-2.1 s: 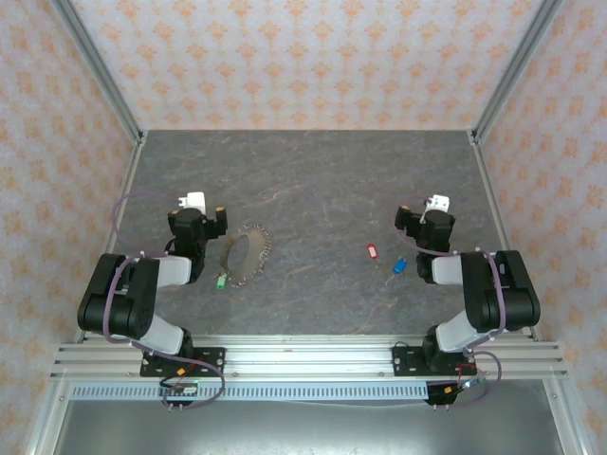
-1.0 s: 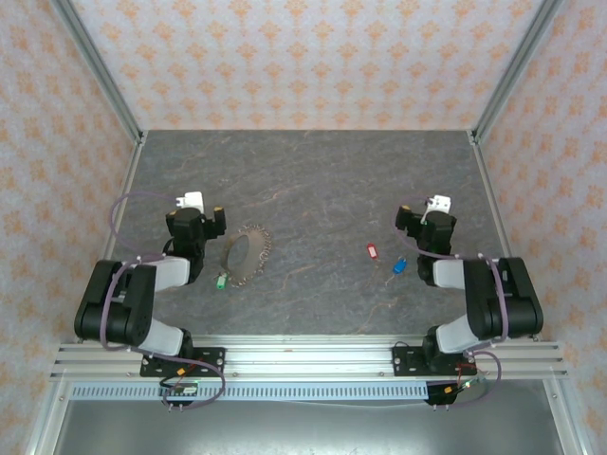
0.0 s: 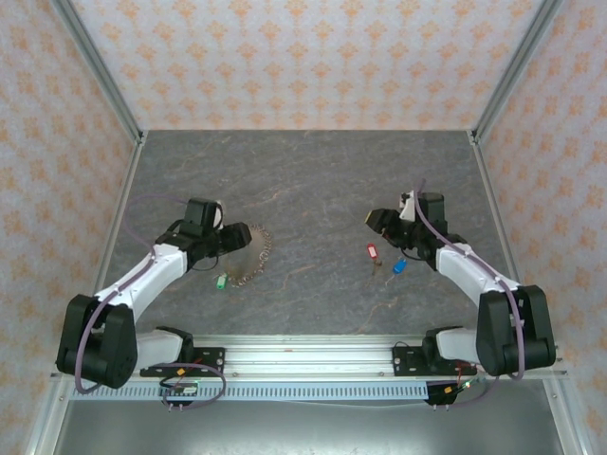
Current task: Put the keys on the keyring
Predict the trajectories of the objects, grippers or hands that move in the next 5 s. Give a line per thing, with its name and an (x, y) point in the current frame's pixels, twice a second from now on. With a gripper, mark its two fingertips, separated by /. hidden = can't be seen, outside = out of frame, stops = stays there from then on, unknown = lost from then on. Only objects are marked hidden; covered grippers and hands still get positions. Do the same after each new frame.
oval metal keyring plate: (246, 255) (246, 255) (255, 260) (264, 264) (273, 269) (273, 269) (275, 269) (277, 268) (281, 264) (283, 259) (284, 256)
key with green tag: (223, 281) (223, 281) (229, 282) (234, 284) (240, 285) (240, 285) (240, 285) (241, 284) (244, 285) (249, 285) (258, 283)
robot's left gripper: (229, 242)/(246, 235) (242, 255)/(257, 249) (245, 253)/(259, 249) (271, 265)/(281, 263) (265, 246)/(275, 245) (255, 254)/(259, 252) (259, 259)/(260, 259) (261, 258)/(262, 258) (246, 249)/(266, 242) (261, 253)/(277, 246) (272, 243)/(278, 240)
robot's right gripper: (368, 219)/(377, 227) (359, 241)/(365, 248) (346, 241)/(353, 247) (333, 249)/(340, 255) (313, 252)/(321, 257) (300, 253)/(306, 257) (297, 253)/(302, 257) (300, 253)/(300, 253) (308, 247)/(308, 247) (307, 243)/(307, 243) (312, 242)/(312, 242)

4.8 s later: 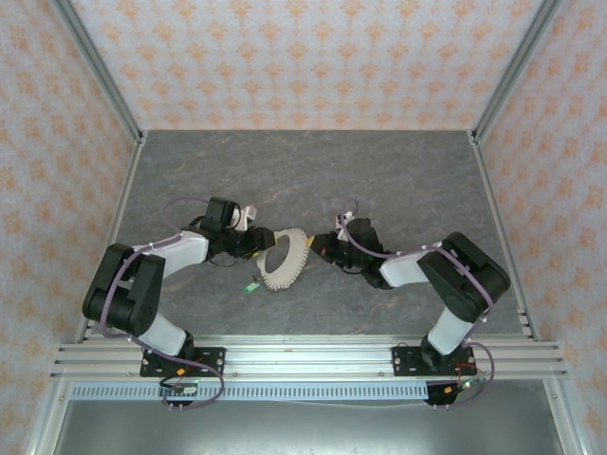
oval metal keyring plate: (283, 259) (286, 253) (288, 246) (288, 244) (288, 243) (285, 232) (296, 223) stops
key with green tag: (253, 285) (265, 281) (276, 276) (273, 275) (267, 274) (258, 258) hidden hidden hidden hidden hidden
robot's left gripper: (269, 248)/(277, 243) (275, 239)/(280, 236) (282, 232)/(282, 232) (280, 211)/(280, 211) (284, 226)/(284, 226) (285, 223)/(285, 223) (294, 210)/(294, 210) stops
robot's right gripper: (309, 243)/(309, 243) (313, 236)/(313, 236) (316, 232)/(317, 233) (353, 222)/(361, 222) (343, 246)/(349, 240) (339, 251)/(343, 245) (330, 253)/(332, 250) (319, 244)/(321, 241) (314, 241)/(316, 237) stops

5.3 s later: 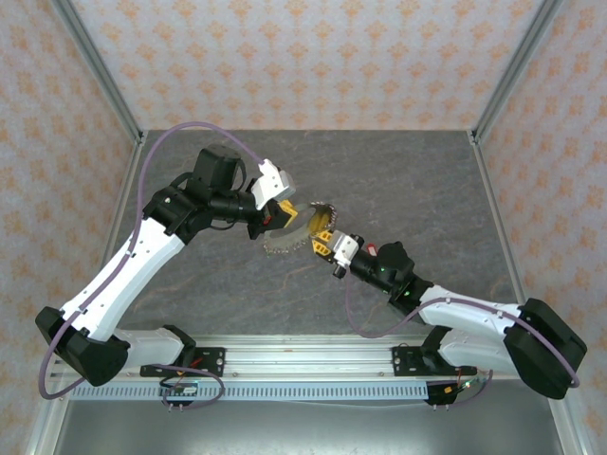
oval metal keyring plate: (299, 227) (299, 223) (299, 220) (290, 218) (285, 221) (282, 225) (282, 225) (282, 226) (281, 219) stops
key with green tag: hidden hidden (276, 255) hidden hidden (255, 249) hidden hidden (250, 243) hidden hidden
robot's left gripper: (296, 214)/(296, 214) (292, 208)/(292, 208) (291, 200)/(291, 200) (284, 198)/(284, 198) (281, 213)/(281, 213) (281, 213)/(281, 213) (281, 215)/(281, 215) (281, 215)/(281, 215) (282, 206)/(282, 206) stops
robot's right gripper: (314, 240)/(316, 235) (317, 236)/(317, 236) (322, 232)/(322, 232) (327, 248)/(331, 241) (320, 245)/(322, 241) (308, 252)/(309, 249) (302, 243)/(305, 238) (302, 238)/(305, 233) (309, 241)/(312, 236) (304, 236)/(308, 231) (295, 232)/(299, 227)

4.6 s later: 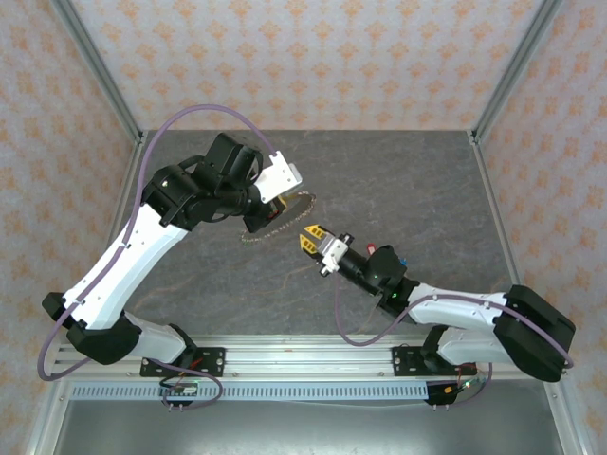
oval metal keyring plate: (278, 216) (279, 218) (279, 218) (280, 218) (279, 219) (277, 219) (276, 220) (276, 220) (278, 220) (279, 223) (274, 231)
robot's left gripper: (283, 204)/(283, 204) (284, 206)/(284, 206) (284, 206)/(284, 206) (285, 206)/(285, 206) (283, 206)/(283, 206) (282, 206)/(282, 207) (281, 207)/(281, 208) (281, 208)/(281, 208) (281, 208)/(281, 208) (276, 205)/(276, 205) (270, 208)/(272, 210)
robot's right gripper: (302, 234)/(306, 228) (293, 231)/(297, 226) (292, 230)/(296, 224) (291, 229)/(294, 224) (291, 227)/(294, 223) (291, 225)/(293, 222) (291, 224)/(292, 223) (290, 224)/(292, 221) (291, 224)/(291, 224) (300, 231)/(300, 231) (303, 237)/(303, 237)

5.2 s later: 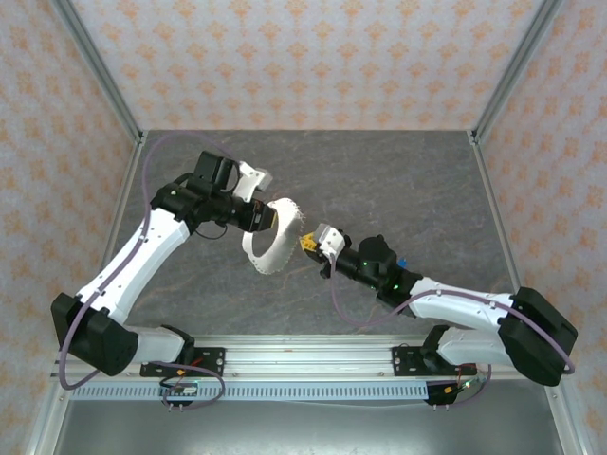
oval metal keyring plate: (272, 236) (280, 246) (287, 254) (289, 256) (288, 256) (286, 250) (285, 243) (285, 240) (282, 229) (280, 224) (279, 218)
key with green tag: hidden (272, 291) (276, 293) (275, 291) (268, 285) hidden hidden (256, 264) (261, 265) (256, 258) (252, 251)
robot's left gripper: (271, 217)/(275, 219) (277, 233)/(280, 233) (279, 236)/(279, 236) (281, 240)/(281, 240) (286, 240)/(286, 240) (283, 238)/(283, 238) (272, 226)/(277, 237) (277, 235)/(277, 235) (273, 222)/(273, 223) (268, 222)/(268, 222) (273, 212)/(273, 212)
robot's right gripper: (303, 239)/(303, 239) (308, 252)/(308, 252) (309, 248)/(309, 248) (315, 242)/(323, 234) (309, 242)/(318, 225) (305, 248)/(306, 244) (305, 240)/(305, 239) (306, 236)/(306, 234) (323, 240)/(326, 235) (325, 246)/(328, 241) (316, 249)/(318, 245)

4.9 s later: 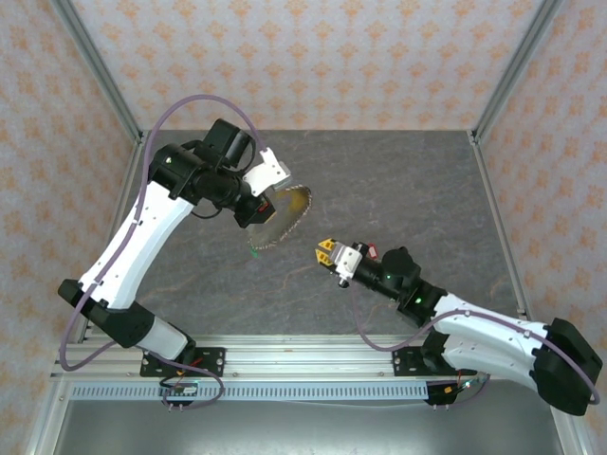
oval metal keyring plate: (279, 217) (279, 221) (278, 223) (278, 223) (278, 224) (278, 224) (278, 224) (276, 223) (271, 230) (278, 239) (277, 245)
key with green tag: (253, 251) (249, 252) (249, 253) (249, 253) (249, 253) (249, 253) (249, 254) (249, 255) (255, 268) (257, 277) (262, 285)
robot's left gripper: (272, 213)/(272, 213) (273, 218)/(273, 218) (272, 218)/(272, 218) (272, 219)/(273, 219) (272, 219)/(272, 219) (272, 219)/(272, 219) (273, 219)/(273, 219) (270, 218)/(270, 218) (263, 218)/(267, 222) (267, 223)/(270, 225) (267, 224)/(273, 228)
robot's right gripper: (318, 249)/(320, 244) (310, 242)/(312, 238) (300, 234)/(302, 229) (296, 233)/(299, 228) (296, 232)/(300, 226) (295, 230)/(298, 225) (295, 227)/(296, 225) (297, 225)/(297, 225) (299, 230)/(299, 230) (302, 241)/(302, 241) (304, 245)/(304, 245)

